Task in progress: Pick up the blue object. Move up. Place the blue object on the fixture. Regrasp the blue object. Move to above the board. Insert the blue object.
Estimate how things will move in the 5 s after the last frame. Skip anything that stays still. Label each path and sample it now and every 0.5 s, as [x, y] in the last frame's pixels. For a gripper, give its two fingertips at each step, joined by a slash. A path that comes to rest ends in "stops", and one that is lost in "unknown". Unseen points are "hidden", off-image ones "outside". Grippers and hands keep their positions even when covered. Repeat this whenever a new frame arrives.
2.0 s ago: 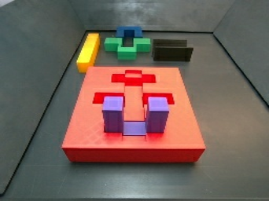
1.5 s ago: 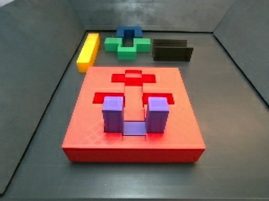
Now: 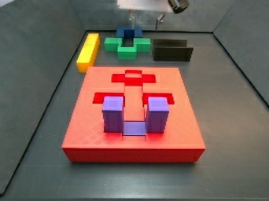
blue U-shaped block: [129, 33] [129, 33] [129, 33] [129, 33] [130, 32] [131, 30] [132, 28] [132, 25] [132, 20] [145, 12] [158, 13]
gripper: [156, 29]/[134, 28] [150, 33]/[129, 32] [150, 39]/[129, 37] [150, 42]/[129, 41] [144, 42]/[134, 42] [144, 43]/[135, 42] [145, 43]/[136, 42] [146, 31]/[136, 30] [147, 28]/[137, 27] [162, 15]/[151, 15] [174, 12]/[162, 14]

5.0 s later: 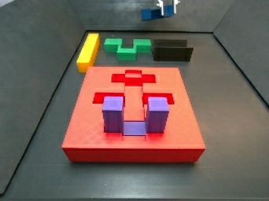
blue U-shaped block: [158, 13] [165, 15] [173, 16] [175, 21] [180, 34] [179, 39] [176, 43] stops
gripper: [174, 12]/[162, 14] [189, 11]/[177, 14] [195, 11]/[182, 13] [197, 17]/[185, 18] [204, 28]/[191, 29] [202, 35]/[190, 36] [196, 39]/[184, 39] [206, 37]/[179, 38] [218, 13]/[188, 17] [220, 9]/[187, 13] [224, 19]/[192, 20]

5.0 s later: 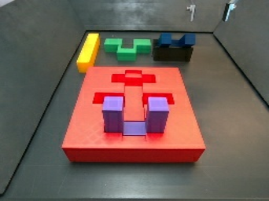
gripper: [224, 19]/[192, 20] [218, 20]/[188, 22] [209, 24]/[179, 29] [206, 34]/[177, 36] [196, 32]/[169, 37] [200, 30]/[173, 35] [197, 35]/[170, 40] [196, 35]/[170, 39] [195, 38]/[169, 40] [187, 41]/[175, 42] [189, 40]/[177, 40]

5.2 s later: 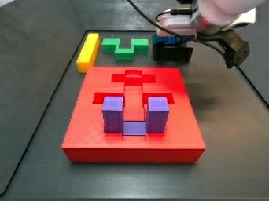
blue U-shaped block: [173, 39] [174, 36] [178, 24] hidden hidden hidden hidden hidden hidden hidden [141, 31]
gripper: [191, 38]/[179, 38] [193, 37]/[181, 38] [200, 14]/[187, 15] outside outside outside outside outside outside outside [168, 16]/[147, 19]

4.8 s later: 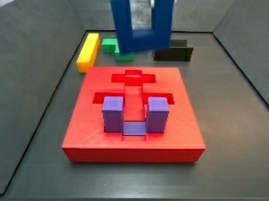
blue U-shaped block: [142, 23] [139, 43] [139, 59] [142, 58] [139, 54] [140, 51] [141, 49] [142, 49] [140, 51] [136, 55] [135, 59]
gripper: outside [155, 37]/[136, 38] [165, 47]/[147, 47] [168, 46]/[150, 46] [168, 41]/[150, 41] [169, 41]/[150, 40] [170, 36]/[151, 36] [171, 36]/[151, 36] [167, 37]/[148, 37] [163, 43]/[144, 43] [162, 48]/[144, 48]

